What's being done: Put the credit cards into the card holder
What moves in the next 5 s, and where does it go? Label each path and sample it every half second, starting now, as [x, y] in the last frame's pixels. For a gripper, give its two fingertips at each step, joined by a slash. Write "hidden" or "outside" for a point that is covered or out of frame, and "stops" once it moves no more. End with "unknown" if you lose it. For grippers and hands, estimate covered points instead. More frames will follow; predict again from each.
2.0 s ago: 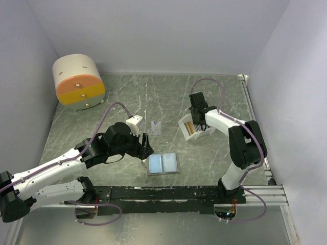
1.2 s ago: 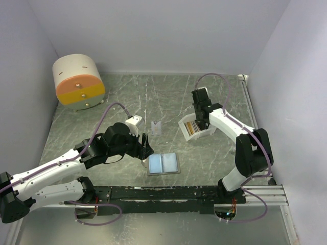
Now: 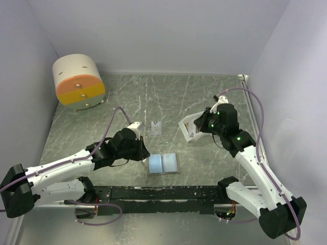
silver credit card: [192, 130] [179, 146] [166, 161] [165, 163] [165, 163] [164, 163] [163, 163] [162, 165] [162, 165] [161, 165] [156, 164]
robot's left gripper: [150, 154]/[150, 154] [153, 161]/[153, 161] [151, 164]/[151, 164] [151, 164]/[151, 164] [151, 165]/[151, 165] [151, 165]/[151, 165] [151, 165]/[151, 165] [151, 167]/[151, 167] stops
robot's right gripper: [195, 122]/[195, 122] [184, 139]/[184, 140] [166, 153]/[166, 153] [166, 155]/[166, 155] [167, 156]/[167, 156] [166, 156]/[167, 156] [165, 156]/[166, 156] [162, 155]/[168, 156] [163, 157]/[169, 158] [162, 159]/[166, 159] [158, 162]/[160, 162]

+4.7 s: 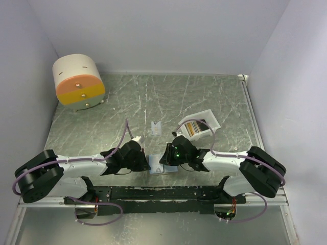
robot's left gripper: [150, 168]/[150, 168] [149, 168]/[150, 168] [144, 167]/[144, 167] [144, 167]/[144, 167] [144, 165]/[146, 165] [140, 151]/[153, 153] [136, 149]/[150, 155] [135, 149]/[148, 156] stops
robot's right gripper: [160, 162]/[163, 162] [157, 162]/[159, 163] [158, 161]/[160, 161] [156, 163]/[157, 162] [155, 155]/[160, 154] [178, 127]/[188, 125] [191, 125]/[200, 123] [194, 122]/[202, 120] [195, 122]/[199, 121] [195, 121]/[196, 121] [194, 123]/[199, 122]

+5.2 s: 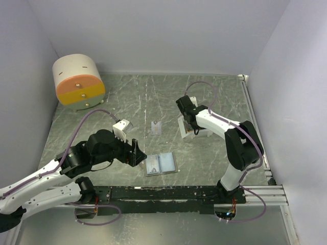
robot's right gripper: [193, 128]/[199, 127] [199, 136]/[205, 134] [194, 126]/[201, 123] [197, 129]/[201, 127] [196, 127]/[198, 127] [196, 126]/[201, 124] [198, 128]/[202, 127] [196, 126]/[198, 125] [198, 124]/[200, 124] stops

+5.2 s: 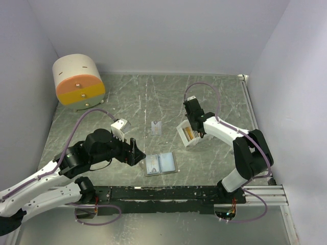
black credit card: hidden hidden hidden hidden hidden hidden [199, 129] [201, 113] [181, 127] [168, 136] [166, 140]
robot's left gripper: [133, 148]/[145, 155] [133, 148]/[145, 155] [133, 148]/[145, 154] [133, 148]/[146, 155] [133, 148]/[146, 155] [133, 148]/[146, 154] [133, 148]/[146, 154] [132, 147]/[144, 152] [142, 151]/[149, 152] [155, 148]/[160, 147] [162, 145]/[162, 145]
robot's right gripper: [198, 125]/[201, 124] [195, 128]/[204, 125] [195, 125]/[197, 124] [193, 126]/[204, 124] [197, 127]/[202, 126] [196, 124]/[198, 124] [200, 121]/[201, 120] [204, 110]/[205, 110] [184, 119]/[184, 119] [170, 129]/[170, 129] [169, 133]/[169, 133]

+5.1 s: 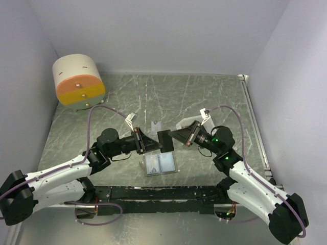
black credit card: [166, 141] [161, 149] [156, 158] [156, 163] [157, 164] [157, 163] stops
robot's left gripper: [162, 145]/[162, 145] [159, 150]/[159, 150] [154, 161]/[154, 161] [154, 166]/[154, 166] [155, 167]/[155, 167] [155, 166]/[155, 166] [155, 167]/[155, 167] [155, 167]/[155, 167] [155, 167]/[155, 167] [157, 166]/[157, 166] [156, 164]/[156, 164]
robot's right gripper: [169, 133]/[169, 133] [172, 139]/[176, 140] [170, 157]/[175, 157] [172, 162]/[177, 162] stops

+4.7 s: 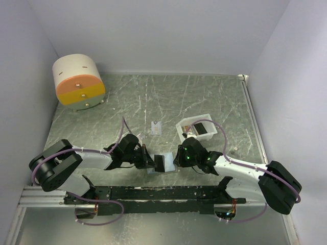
robot's left gripper: [156, 166]/[156, 166] [157, 164]/[157, 164] [156, 165]/[158, 165] [152, 162]/[158, 160] [156, 163]/[158, 162] [160, 164]/[160, 164] [156, 159]/[160, 159] [139, 156]/[146, 154] [131, 160]/[141, 158] [130, 158]/[141, 157] [134, 162]/[140, 161]
robot's right gripper: [174, 162]/[177, 162] [174, 163]/[176, 162] [172, 163]/[175, 163] [172, 164]/[175, 164] [172, 164]/[174, 164] [172, 164]/[174, 164] [170, 162]/[176, 162] [166, 161]/[177, 163] stops

